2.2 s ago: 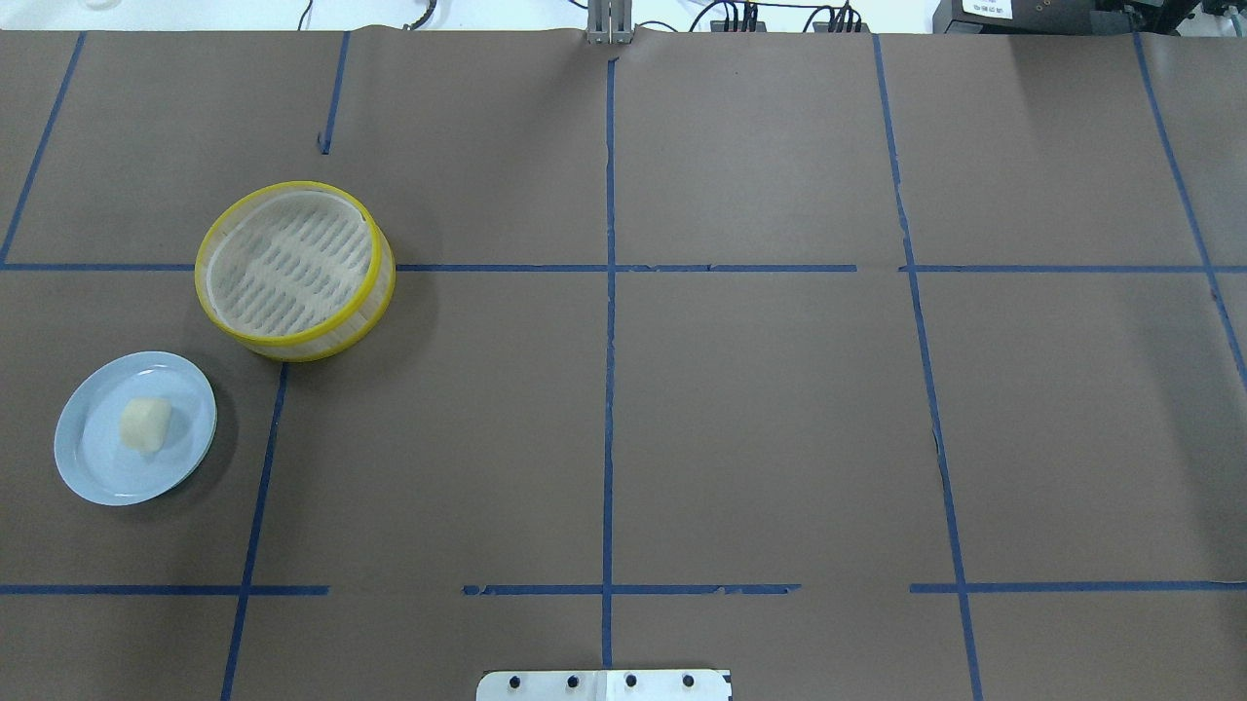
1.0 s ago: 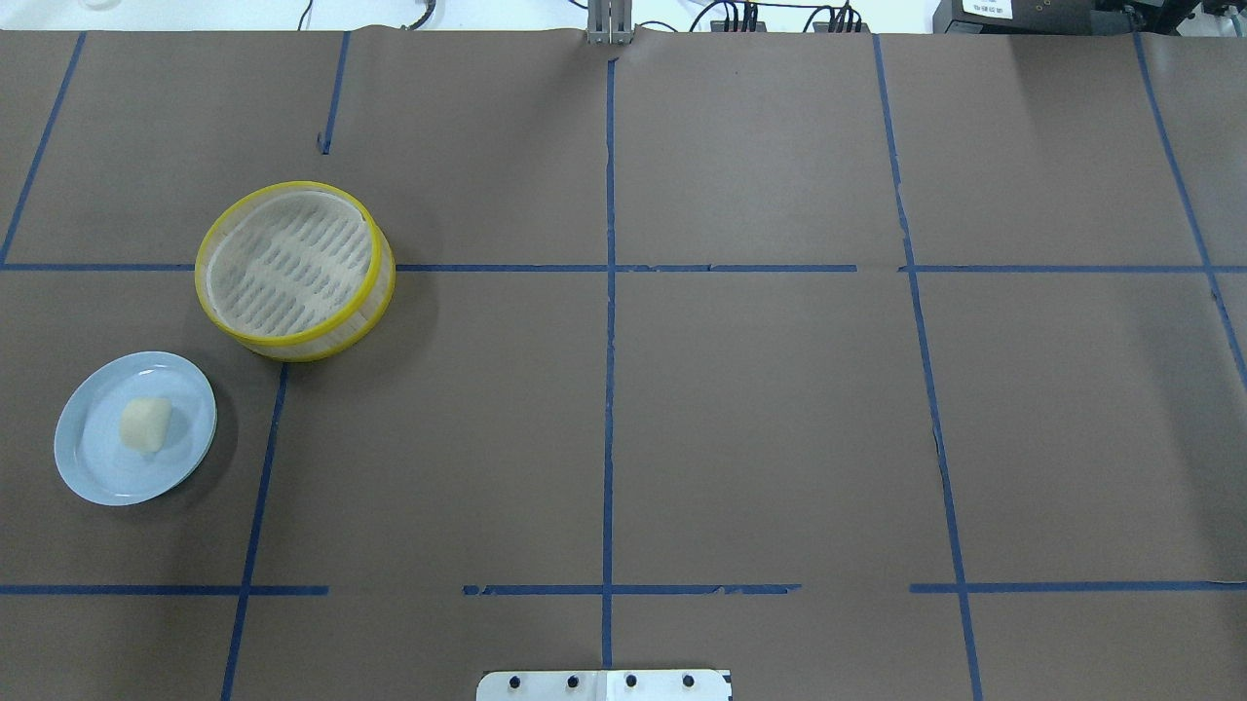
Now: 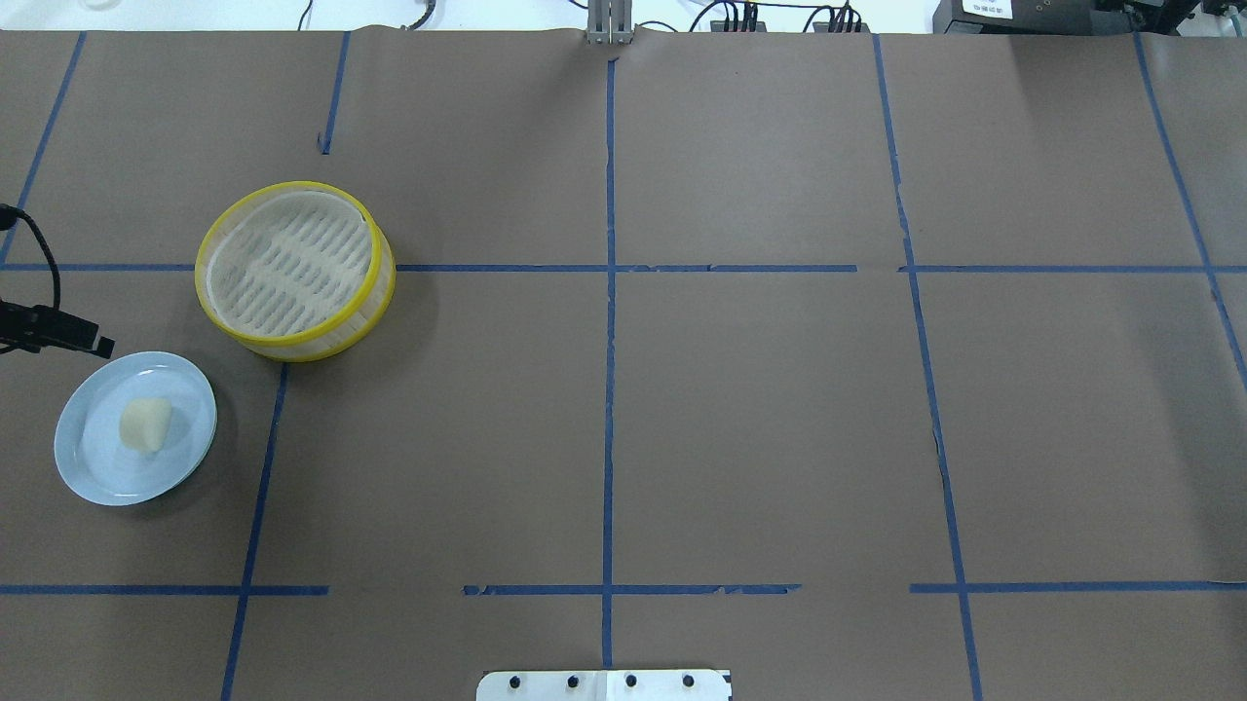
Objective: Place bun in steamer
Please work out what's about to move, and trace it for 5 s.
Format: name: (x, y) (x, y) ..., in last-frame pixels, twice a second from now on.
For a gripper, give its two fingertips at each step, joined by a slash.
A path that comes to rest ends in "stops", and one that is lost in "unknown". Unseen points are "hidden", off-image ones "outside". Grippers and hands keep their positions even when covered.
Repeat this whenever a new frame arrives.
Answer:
white steamed bun: (144, 425) (144, 425) (144, 425) (144, 425) (144, 425) (141, 426) (163, 401) (188, 335) (251, 256) (272, 267) (292, 276)
robot's left gripper: (29, 339)/(96, 347) (93, 395)/(163, 396) (101, 415)/(169, 415) (109, 421)/(168, 421) (118, 425)/(166, 425) (131, 428)/(156, 428) (157, 403)/(179, 403) (195, 304)/(217, 304) (242, 260)/(264, 259) (269, 269)/(290, 268) (283, 286)/(305, 284)

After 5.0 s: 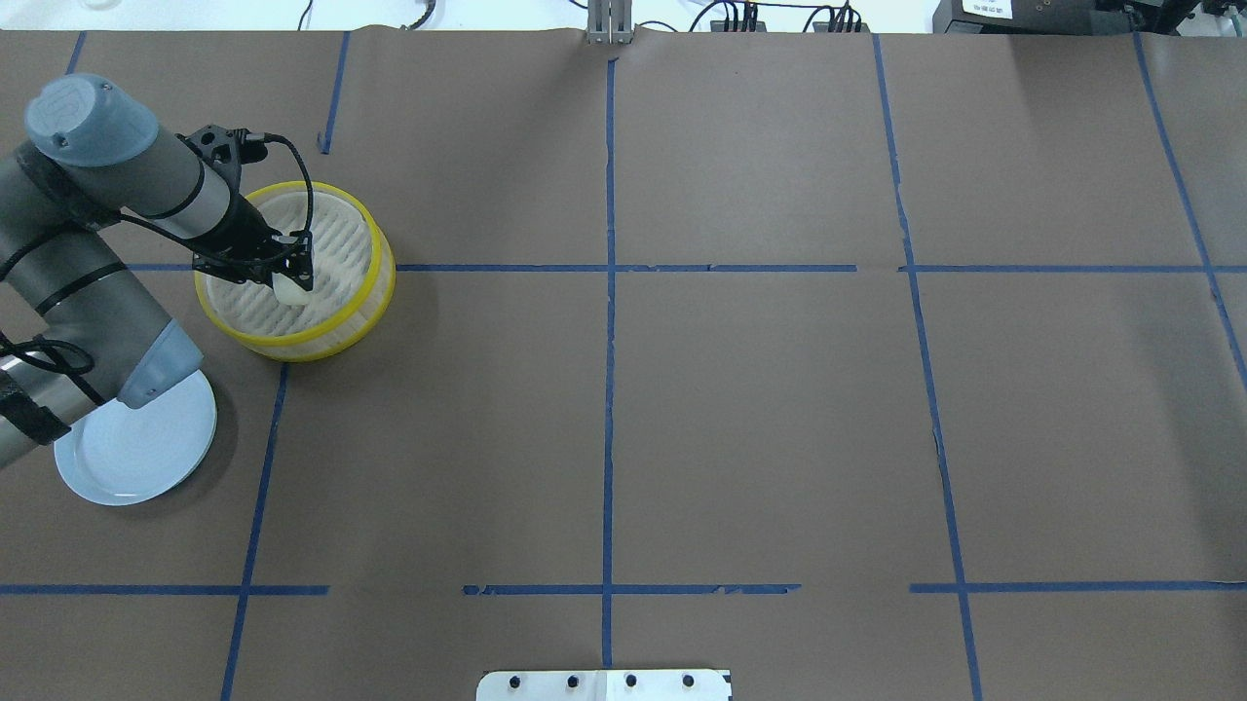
robot's left gripper: (283, 286)/(305, 284) (265, 285)/(320, 280) (215, 234)/(283, 227) (35, 225)/(108, 229) outside outside outside outside outside outside outside

